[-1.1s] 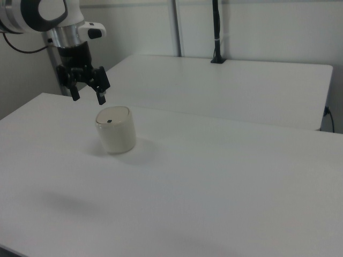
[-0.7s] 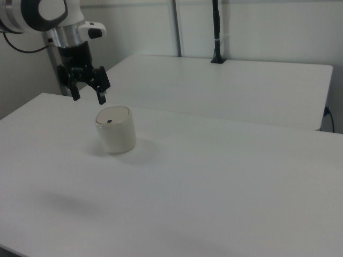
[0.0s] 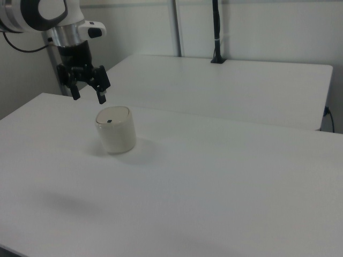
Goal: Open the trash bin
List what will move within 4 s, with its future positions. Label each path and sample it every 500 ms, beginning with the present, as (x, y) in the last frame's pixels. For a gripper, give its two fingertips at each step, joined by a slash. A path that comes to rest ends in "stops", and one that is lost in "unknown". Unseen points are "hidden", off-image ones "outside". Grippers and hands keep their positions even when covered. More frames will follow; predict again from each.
cream trash bin lid: (113, 115) (113, 115) (113, 115) (113, 115) (113, 115) (113, 114) (113, 108) (112, 102) (112, 98)
gripper: (103, 103)/(79, 99) (102, 104)/(81, 102) (96, 106)/(90, 106) (104, 107)/(104, 107) (109, 108)/(109, 108) (110, 117)/(110, 117) (110, 119)/(110, 119) (103, 109)/(102, 109) (103, 98)/(100, 98)

